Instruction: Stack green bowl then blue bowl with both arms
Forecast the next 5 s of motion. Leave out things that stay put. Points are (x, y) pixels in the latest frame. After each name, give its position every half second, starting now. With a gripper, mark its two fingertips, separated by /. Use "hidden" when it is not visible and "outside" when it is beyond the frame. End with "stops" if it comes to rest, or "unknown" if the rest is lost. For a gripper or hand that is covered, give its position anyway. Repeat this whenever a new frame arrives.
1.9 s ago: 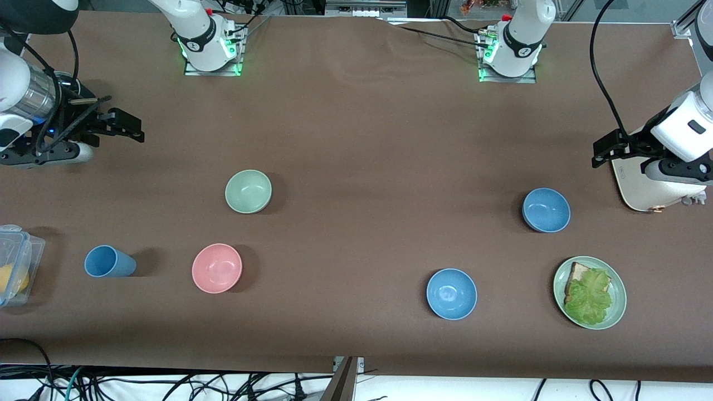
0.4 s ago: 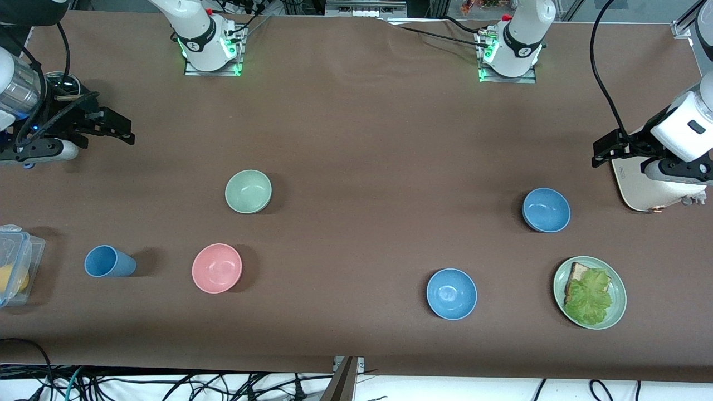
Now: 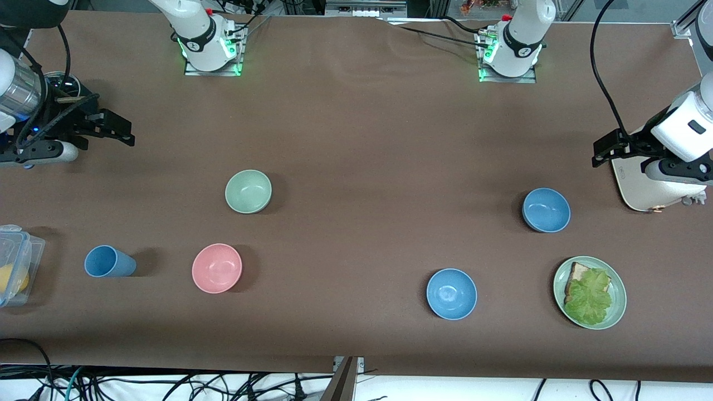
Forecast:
robot's right gripper: (89, 146)/(132, 142) (90, 147)/(132, 144) (90, 148)/(132, 144) (92, 148)/(133, 144) (122, 166)/(160, 163) (169, 181)/(201, 179) (199, 190)/(229, 188) (211, 195)/(238, 193) (218, 196)/(243, 195) (222, 197)/(240, 197) (228, 198)/(236, 198)

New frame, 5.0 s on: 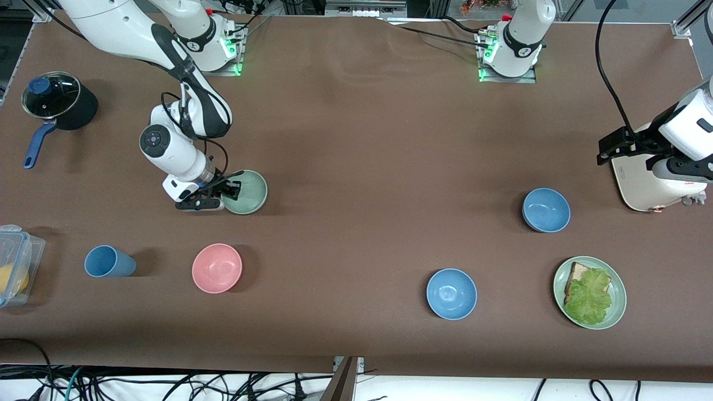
green bowl: (244, 192) (258, 190) (275, 189) (339, 181) (389, 178) (403, 181) stops
robot's left gripper: (600, 160)/(645, 165) (600, 160)/(645, 165) (600, 160)/(645, 165) (600, 160)/(645, 165) (600, 160)/(645, 165) (603, 162)/(647, 165) (600, 162)/(645, 166) (595, 164)/(640, 168) (581, 160)/(625, 167) (580, 143)/(622, 150) (573, 132)/(611, 140)
robot's right gripper: (229, 198)/(235, 198) (229, 198)/(234, 198) (254, 194)/(256, 194) (319, 182)/(321, 182) (371, 182)/(374, 181) (382, 185)/(384, 185) (373, 189)/(390, 190) (356, 192)/(385, 194) (331, 200)/(362, 201) (293, 198)/(327, 196) (252, 184)/(288, 179)

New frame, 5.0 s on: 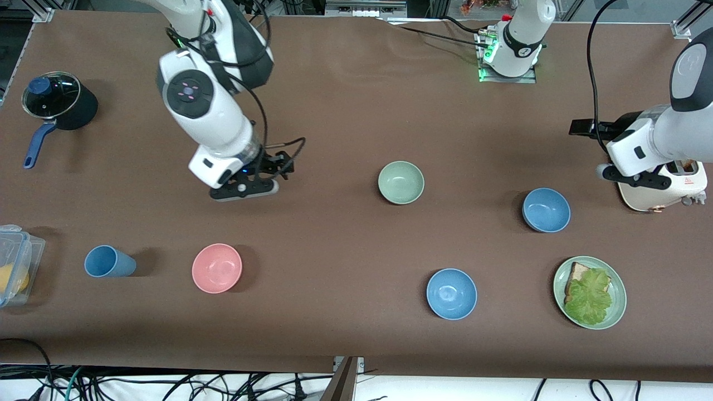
blue bowl: (546, 211) (546, 211) (546, 211) (546, 211) (541, 209) (542, 212) (505, 201) (426, 180) (408, 176) (401, 180) (401, 180)
robot's left gripper: (573, 129)/(611, 136) (574, 144)/(616, 145) (563, 208)/(597, 210) (549, 207)/(578, 211) (554, 212)/(562, 213) (569, 217)/(571, 217) (523, 208)/(525, 208) (447, 183)/(449, 184) (427, 179)/(429, 180) (420, 181)/(426, 182) (428, 182)/(457, 187)
robot's right gripper: (247, 182)/(283, 177) (198, 173)/(236, 168) (144, 156)/(185, 151) (104, 149)/(146, 144) (78, 151)/(119, 146) (71, 145)/(113, 141) (74, 143)/(118, 138) (59, 144)/(106, 141) stops

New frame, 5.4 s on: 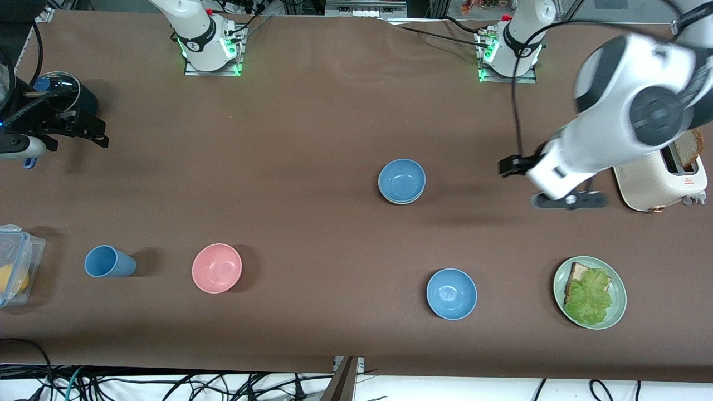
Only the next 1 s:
robot's left gripper: (506, 172)/(545, 172) (550, 139)/(594, 137) (565, 141)/(608, 142)

